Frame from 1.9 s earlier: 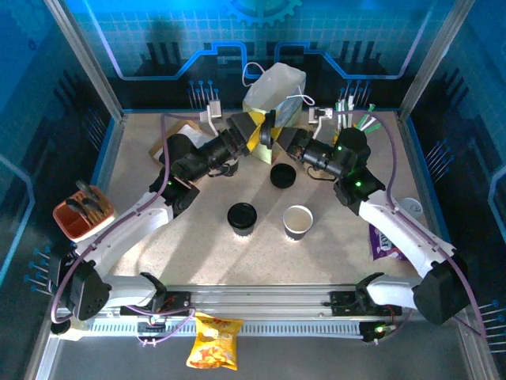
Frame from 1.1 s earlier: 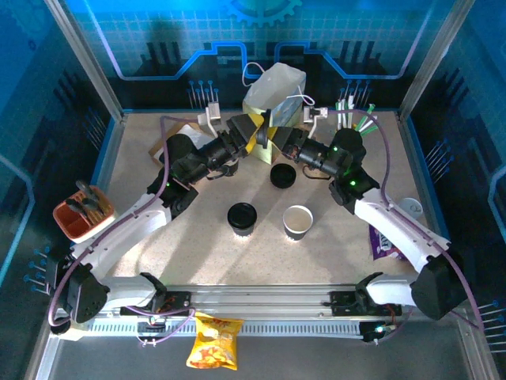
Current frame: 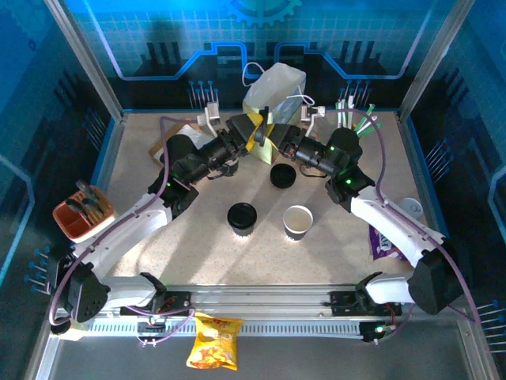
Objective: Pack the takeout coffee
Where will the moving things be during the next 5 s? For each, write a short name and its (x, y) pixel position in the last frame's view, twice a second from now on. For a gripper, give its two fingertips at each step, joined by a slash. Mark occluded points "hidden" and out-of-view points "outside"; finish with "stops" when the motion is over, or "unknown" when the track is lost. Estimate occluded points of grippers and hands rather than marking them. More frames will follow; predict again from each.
black plastic lid: (263, 127) (257, 149) (283, 191) (295, 210) (298, 215) stops
robot's left gripper: (260, 128)/(261, 118) (250, 149)/(259, 142) (276, 190)/(293, 197) (289, 204)/(305, 218) (291, 208)/(306, 223) (293, 207)/(308, 224) (291, 206)/(308, 225) (274, 195)/(296, 211) (272, 195)/(292, 208) (273, 200)/(291, 213) (274, 201)/(291, 214)
robot's right gripper: (264, 128)/(265, 130) (305, 125)/(311, 129) (330, 142)/(342, 147) (328, 151)/(341, 155) (327, 156)/(339, 160) (326, 157)/(338, 162) (325, 159)/(338, 163) (321, 176)/(335, 181) (305, 210)/(322, 212) (306, 214)/(321, 216) (306, 215)/(319, 218)

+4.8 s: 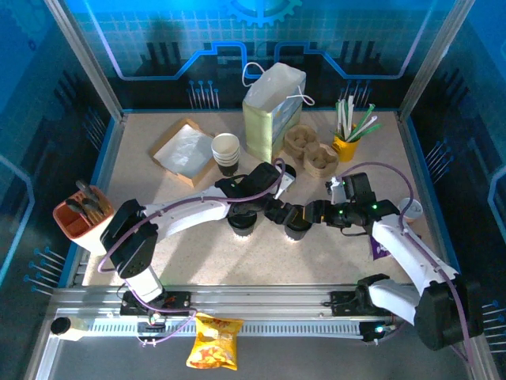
black plastic lid: (297, 218) (298, 218) (298, 218) (298, 218) (297, 218) (297, 218) (297, 218) (297, 218) (297, 218) (298, 218) (308, 210)
black paper cup: (297, 222) (298, 223) (298, 223) (298, 224) (296, 223) (296, 223) (296, 223) (296, 223) (296, 223) (297, 223) (307, 216)
robot's left gripper: (274, 200)/(291, 213) (273, 202)/(291, 215) (277, 201)/(295, 215) (277, 201)/(295, 215) (276, 204)/(294, 218) (271, 192)/(291, 206) (227, 190)/(252, 200) (220, 199)/(245, 209) stops
robot's right gripper: (305, 214)/(320, 217) (305, 215)/(316, 218) (305, 208)/(317, 212) (307, 214)/(319, 218) (306, 218)/(317, 221) (307, 204)/(323, 205) (284, 217)/(308, 206) (287, 225)/(311, 211) (289, 223)/(311, 211) (289, 222)/(310, 212) (297, 215)/(316, 207)

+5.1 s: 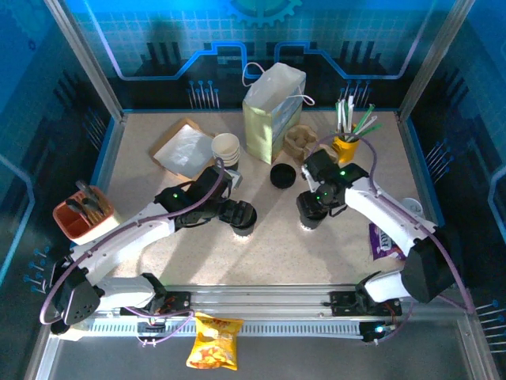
black plastic lid: (313, 206) (328, 189) stops
black paper cup: (312, 212) (327, 196) stops
black lidded coffee cup: (242, 219) (242, 219) (242, 219) (240, 217) (238, 215) (229, 208) (217, 198) (214, 201) stops
robot's left gripper: (222, 201)/(246, 210) (225, 203)/(248, 213) (230, 206)/(253, 219) (231, 209)/(251, 221) (233, 208)/(250, 218) (212, 194)/(231, 200) (205, 190)/(224, 196) (201, 192)/(220, 198) (199, 193)/(223, 200) (200, 175)/(227, 181) (214, 157)/(239, 162)
robot's right gripper: (304, 209)/(324, 203) (320, 190)/(340, 187) (316, 188)/(340, 185) (316, 187)/(341, 183) (316, 186)/(341, 182) (313, 176)/(340, 173) (312, 172)/(339, 168) (312, 172)/(338, 168) (310, 172)/(336, 169) (311, 167)/(338, 163) (286, 122)/(307, 125)

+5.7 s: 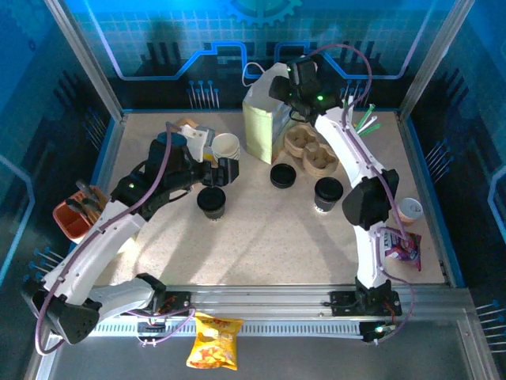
light green paper bag: (273, 112) (273, 112) (274, 110) (268, 85) (268, 71) (270, 106) (271, 185) (267, 203) stops
robot's left gripper: (212, 158)/(237, 163) (213, 162)/(237, 168) (213, 164)/(236, 169) (213, 165)/(236, 170) (203, 161)/(228, 166) (154, 151)/(187, 150) (158, 154)/(190, 153) (172, 158)/(201, 159) (179, 159)/(208, 161) (195, 154)/(222, 158) (198, 151)/(225, 156)
robot's right gripper: (277, 88)/(296, 95) (282, 99)/(292, 102) (287, 99)/(289, 100) (287, 77)/(287, 78) (296, 45)/(297, 45) (306, 99)/(306, 100) (299, 172)/(300, 173) (290, 180)/(291, 180) (286, 180)/(300, 176) (319, 152)/(339, 148) (309, 145)/(325, 142)

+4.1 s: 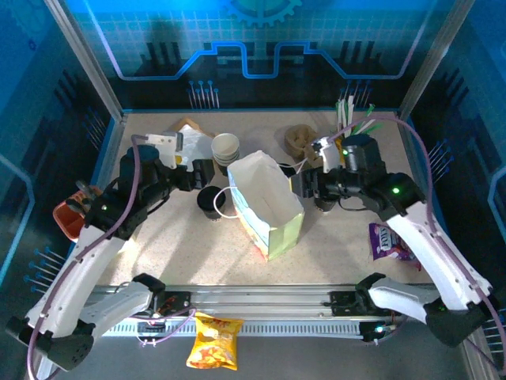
robot's left gripper: (182, 159)/(210, 161) (196, 153)/(222, 157) (199, 151)/(226, 156) (200, 153)/(227, 158) stops
robot's right gripper: (291, 180)/(307, 175) (320, 144)/(340, 142) (307, 143)/(323, 140) (302, 146)/(316, 141) (304, 151)/(315, 146) (304, 148)/(314, 144) (308, 149)/(318, 145) (307, 151)/(317, 147) stops

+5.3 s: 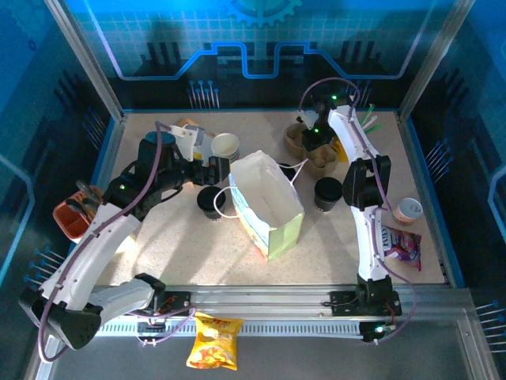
brown pulp cup carrier: (310, 148) (310, 128) (309, 108) (311, 107) (314, 119) (315, 123) (310, 122) (298, 130) (289, 153) (279, 177) (278, 184)
robot's left gripper: (202, 157)/(227, 162) (202, 157)/(228, 163) (206, 153)/(231, 158) (224, 151)/(244, 159) (245, 157)/(255, 163) (253, 162)/(254, 162) (257, 160)/(258, 160) (248, 160)/(254, 161) (250, 160)/(252, 160) (251, 161)/(252, 161) (251, 164)/(251, 164)
robot's right gripper: (308, 149)/(314, 146) (306, 141)/(311, 138) (301, 115)/(306, 114) (313, 106)/(319, 104) (312, 125)/(318, 123) (314, 128)/(320, 126) (313, 124)/(318, 122) (292, 142)/(297, 139) (275, 175)/(280, 171) (277, 181)/(282, 177) (279, 188)/(284, 184)

